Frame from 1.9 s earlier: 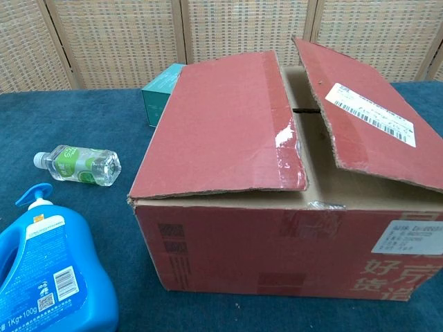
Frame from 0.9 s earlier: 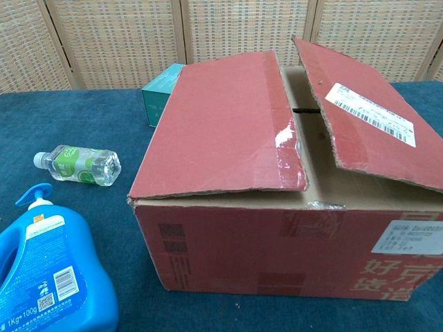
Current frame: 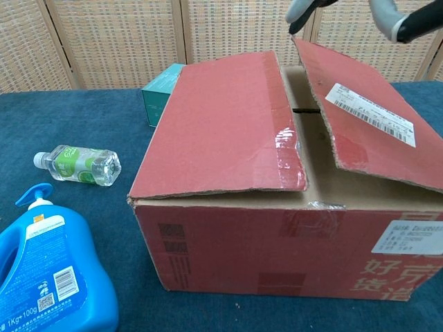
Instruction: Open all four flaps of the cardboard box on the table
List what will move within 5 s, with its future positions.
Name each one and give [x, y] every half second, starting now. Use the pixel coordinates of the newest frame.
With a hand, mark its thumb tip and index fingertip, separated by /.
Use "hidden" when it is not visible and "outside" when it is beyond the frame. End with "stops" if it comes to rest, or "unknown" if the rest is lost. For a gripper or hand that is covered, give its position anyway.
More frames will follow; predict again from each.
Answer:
left robot hand: outside outside outside outside outside outside outside outside outside [54, 33]/[129, 20] [159, 12]/[239, 37]
right robot hand: [375, 0]/[289, 19] [343, 28]/[273, 58] [343, 43]/[285, 76] [363, 23]/[300, 60] [393, 7]/[322, 36] outside outside outside outside outside outside

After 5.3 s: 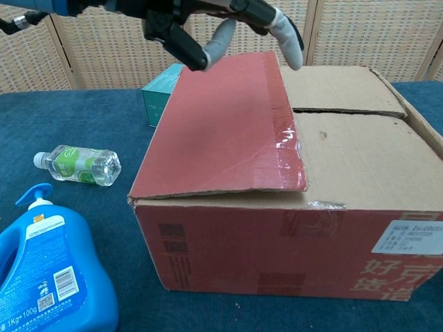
left robot hand: [230, 22]/[296, 66] [275, 57]/[315, 106] [270, 75]/[295, 124] [257, 47]/[282, 95] [224, 8]/[255, 51] outside outside [50, 1]/[90, 9] [88, 46]/[138, 2] [145, 102]/[191, 30] [176, 106]/[212, 35]

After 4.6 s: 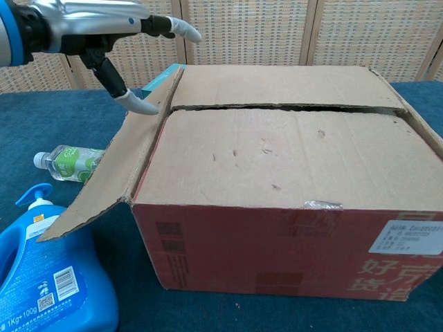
left robot hand: [156, 111]/[199, 39] [181, 104]/[215, 34] [197, 110]/[229, 43] [204, 102]/[233, 36] [208, 84]/[233, 15] [204, 33]/[227, 4] [203, 17]/[223, 0] [195, 14]/[213, 0] [185, 3]/[201, 0] [177, 20]/[192, 15] [188, 45]/[193, 63]

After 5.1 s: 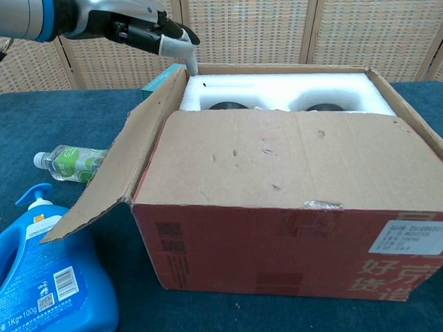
left robot hand: [191, 50]/[194, 73] [212, 82]/[211, 102] [226, 85]/[221, 113] [237, 80]/[228, 107] [237, 39]/[234, 81] [229, 11]/[238, 48] [206, 0]/[230, 25] outside [126, 131]/[162, 116] [132, 118]/[156, 115] [121, 46]/[143, 87]

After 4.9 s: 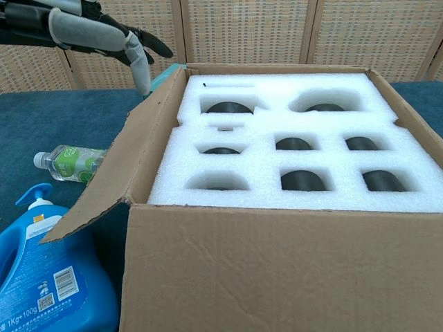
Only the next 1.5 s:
left robot hand: [123, 41]/[145, 93] [113, 66]/[138, 63] [68, 61]/[93, 12] outside

